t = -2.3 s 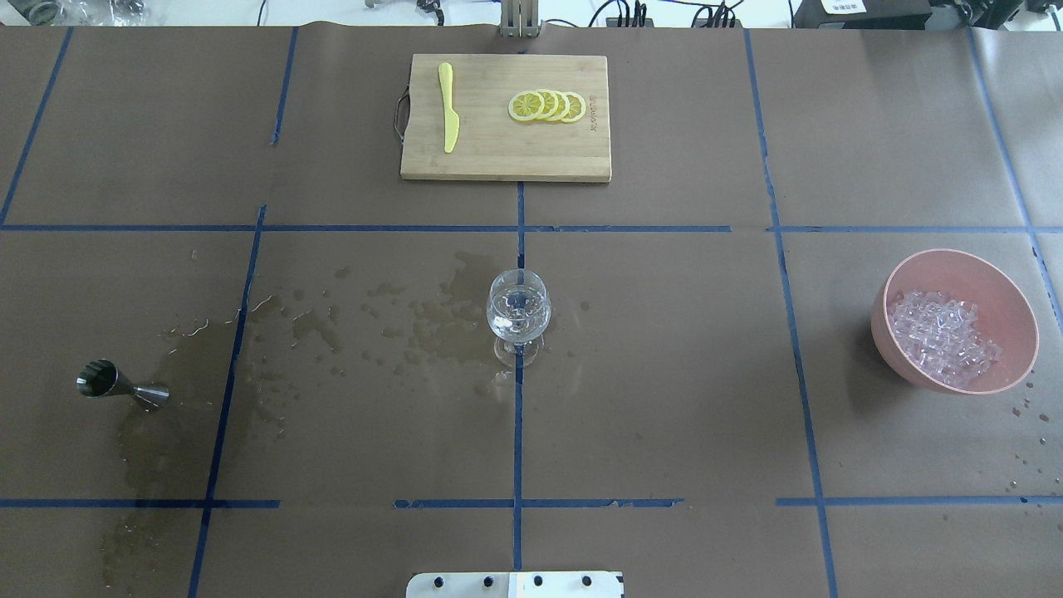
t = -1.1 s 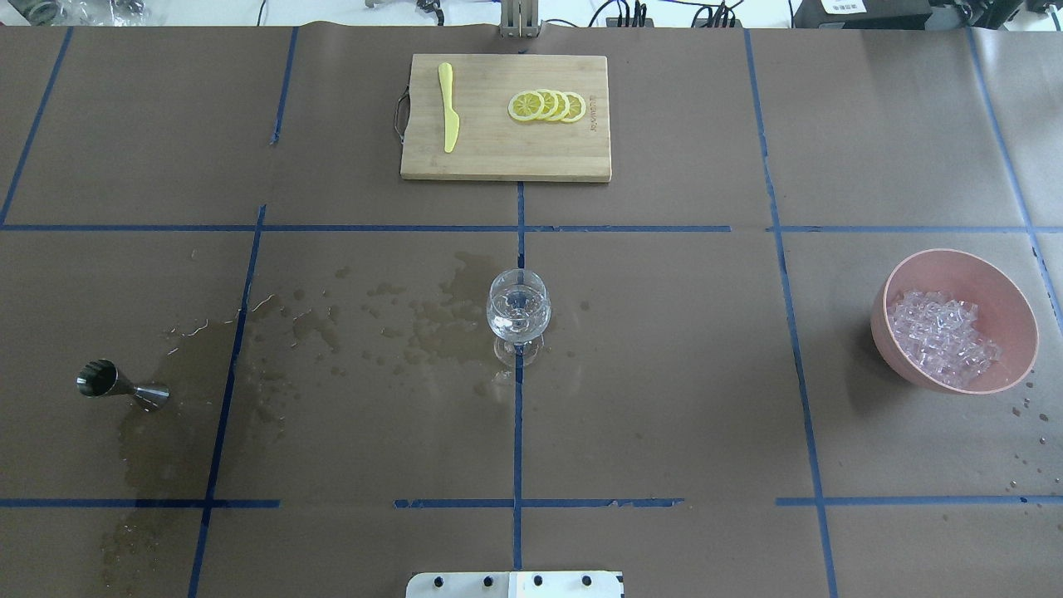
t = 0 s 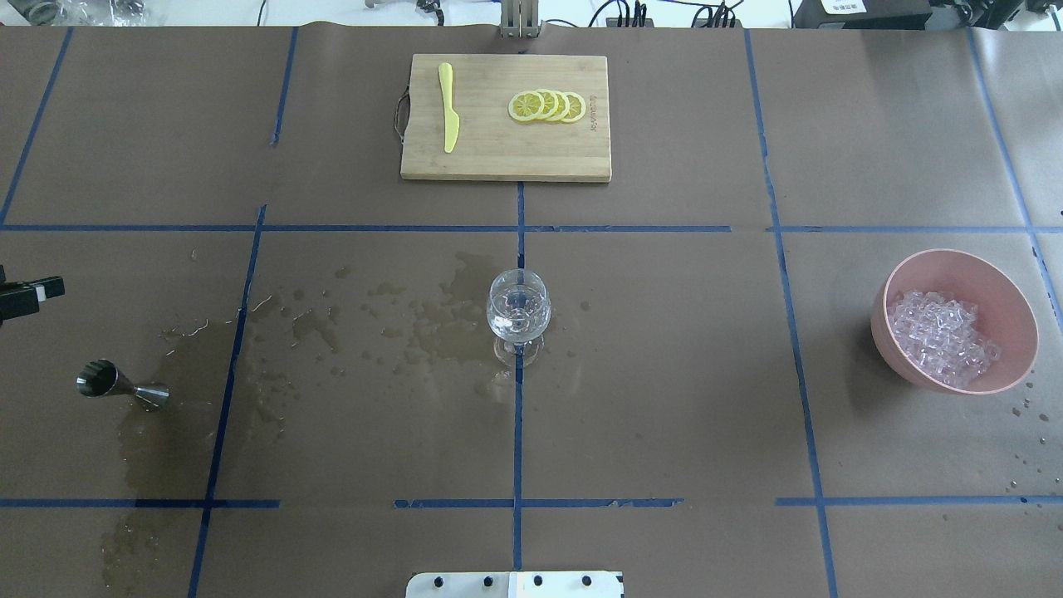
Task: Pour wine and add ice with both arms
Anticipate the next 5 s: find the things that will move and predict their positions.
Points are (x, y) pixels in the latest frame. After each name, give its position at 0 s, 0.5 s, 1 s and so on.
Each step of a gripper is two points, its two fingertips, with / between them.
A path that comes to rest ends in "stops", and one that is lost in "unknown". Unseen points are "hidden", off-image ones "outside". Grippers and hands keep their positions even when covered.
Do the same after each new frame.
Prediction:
robot's left gripper: outside/(52, 286) (36, 285)/(91, 298) (47, 313)/(111, 332) (51, 332)/(118, 351) (65, 357)/(130, 375) (81, 368)/(144, 387) (84, 365)/(147, 381) (98, 362)/(161, 375) (104, 361)/(162, 371) (116, 370)/(162, 379) (128, 376)/(162, 383)

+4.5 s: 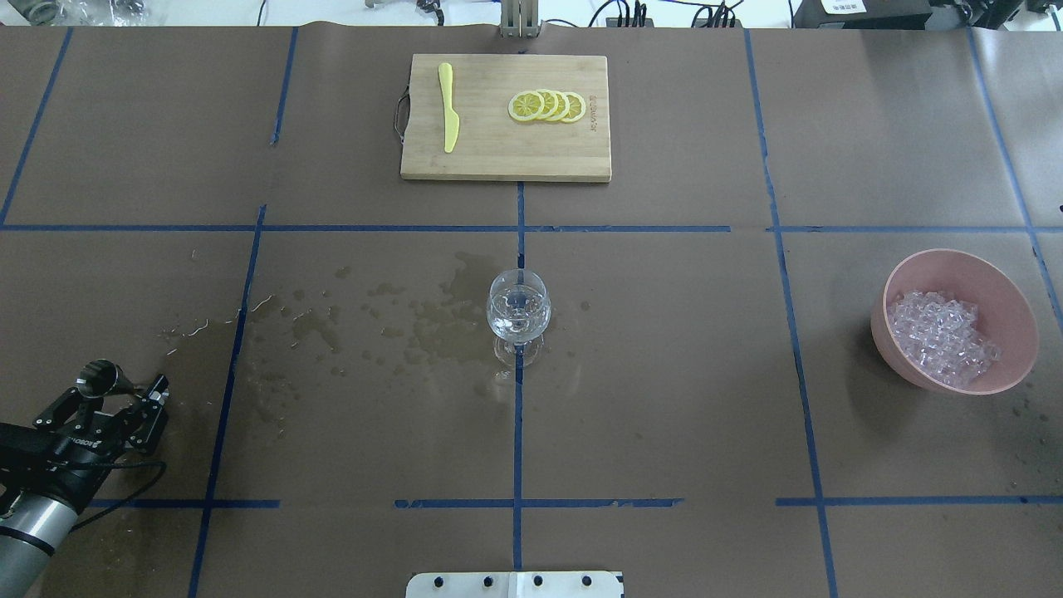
steel jigger: (121, 385) (121, 385) (121, 385) (121, 385) (121, 385) (121, 385) (129, 380) (172, 364) (242, 344) (315, 321) (373, 299)
robot's left gripper: (117, 370)/(163, 380) (128, 376)/(162, 383) (122, 371)/(154, 377) (113, 368)/(147, 374) (122, 376)/(148, 381) (133, 380)/(147, 383) (140, 375)/(155, 379) (176, 362)/(191, 367) (270, 328)/(286, 334) (333, 308)/(350, 315) (377, 288)/(393, 295)
robot's right gripper: outside outside outside outside outside outside outside outside (1057, 195)/outside (1001, 201)/(1061, 190) (964, 223)/(1023, 210)

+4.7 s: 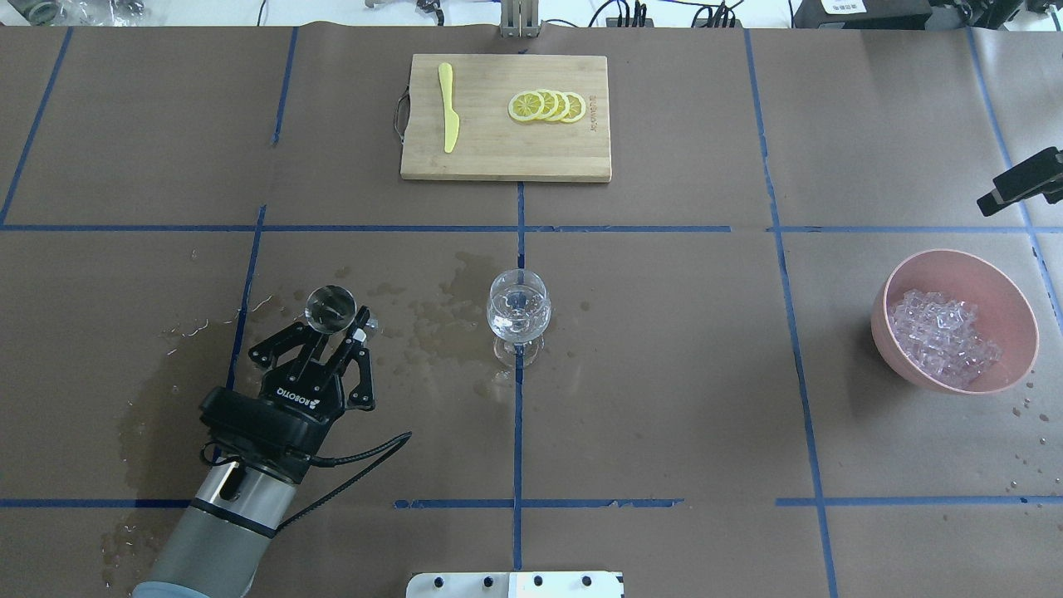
steel jigger: (340, 312) (390, 292) (440, 271) (463, 268) (468, 269) (462, 261) (460, 255) (432, 253) (371, 255) (301, 262) (198, 292)
robot's left gripper: (347, 303)/(364, 310) (396, 280)/(413, 288) (433, 259)/(448, 269) (453, 256)/(465, 268) (461, 254)/(468, 266) (458, 242)/(461, 254) (457, 236)/(458, 248) (463, 231)/(460, 242) (433, 222)/(437, 233) (281, 242)/(298, 251) (136, 274)/(154, 280)
robot's right gripper: (983, 209)/(1043, 197) (961, 230)/(1019, 216) (963, 241)/(1020, 227) (962, 242)/(1019, 228) (962, 242)/(1019, 229) (963, 242)/(1020, 229) (961, 244)/(1018, 231) (959, 245)/(1014, 232) (951, 242)/(1006, 231) (909, 261)/(962, 254) (909, 264)/(964, 258)

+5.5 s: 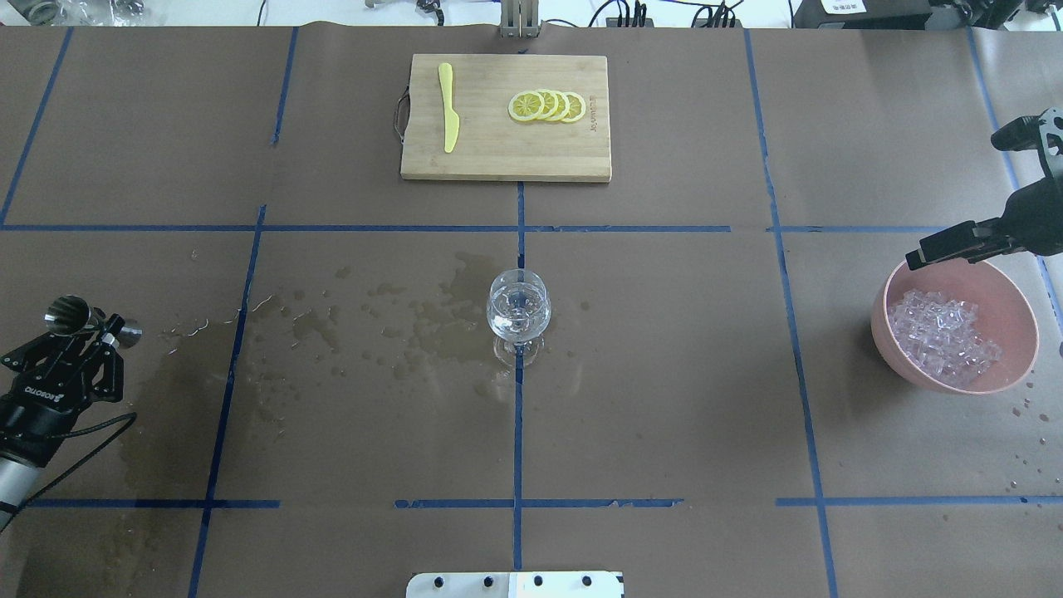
steel jigger: (90, 322) (120, 359) (131, 371) (137, 378) stops
robot's left gripper: (100, 311)/(116, 316) (135, 354)/(148, 359) (144, 365)/(157, 370) (150, 372)/(163, 378) (152, 374)/(165, 380) (145, 374)/(174, 386) (110, 382)/(162, 414) (42, 418)/(83, 469) outside outside outside
robot's right gripper: (910, 262)/(965, 256) (911, 262)/(965, 255) (910, 261)/(965, 254) (910, 261)/(964, 254) (910, 261)/(964, 254) (910, 261)/(965, 254) (913, 264)/(967, 257) (915, 268)/(970, 261) (933, 274)/(991, 268) (929, 304)/(988, 301) (916, 323)/(973, 321)

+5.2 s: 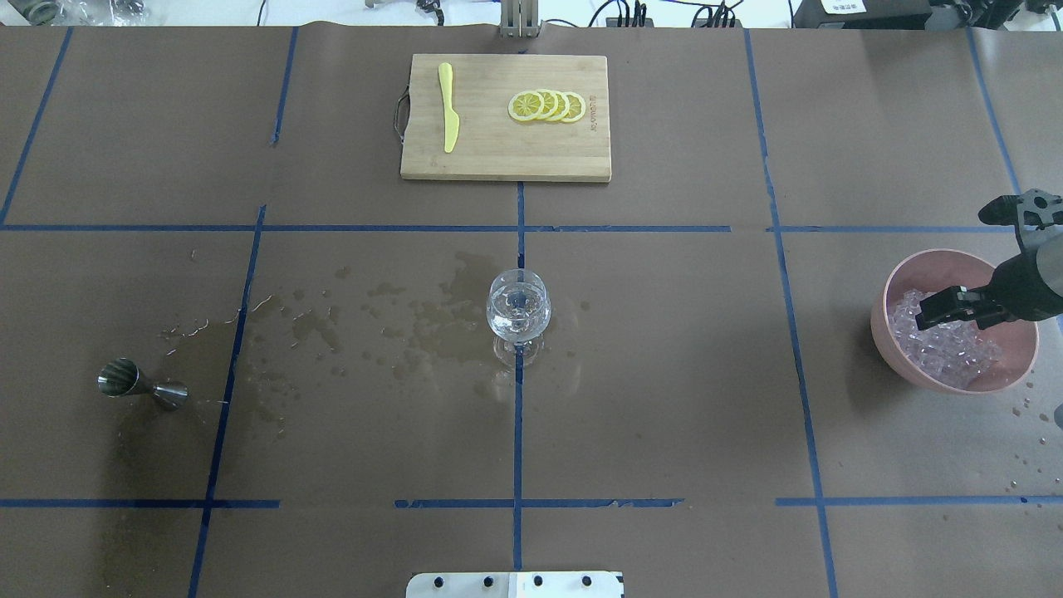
clear ice cube: (928, 324) (928, 318) (925, 305) (839, 274) (750, 245) (620, 273) (532, 294) (512, 294) (514, 300) (517, 307) (518, 309)
robot's right gripper: (920, 323)/(976, 322) (934, 325)/(957, 325) (923, 302)/(939, 301) (860, 242)/(877, 243) (712, 243)/(730, 246) (590, 271)/(610, 275) (534, 291)/(555, 296) (512, 291)/(533, 296) (500, 288)/(538, 298) (517, 270)/(594, 290) (731, 229)/(802, 236)

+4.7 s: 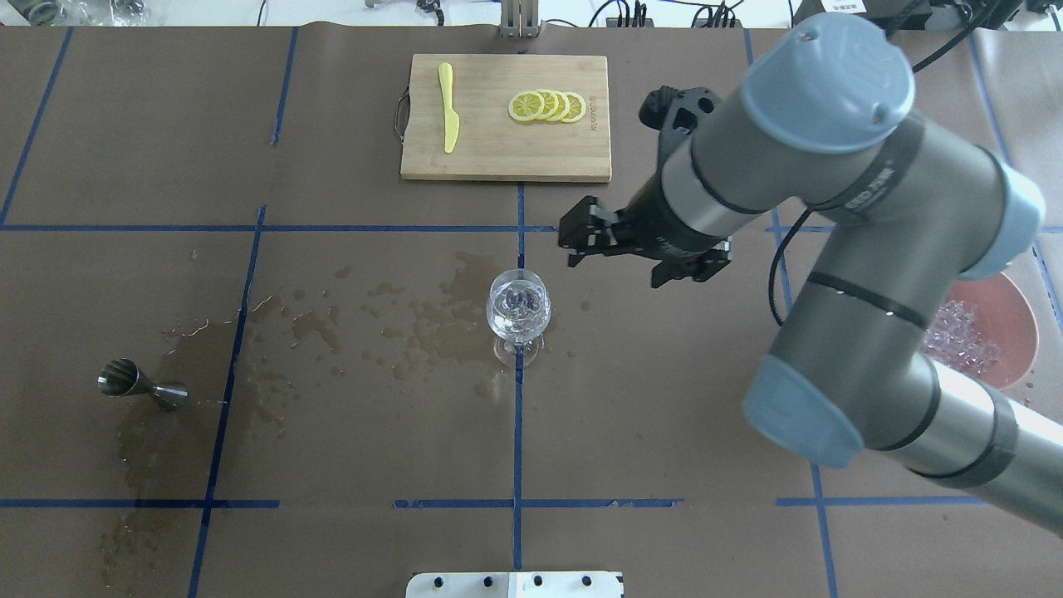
robot's right gripper: (579, 259)/(654, 277) (818, 213)/(886, 214) (1059, 185)/outside outside outside outside outside outside outside outside outside

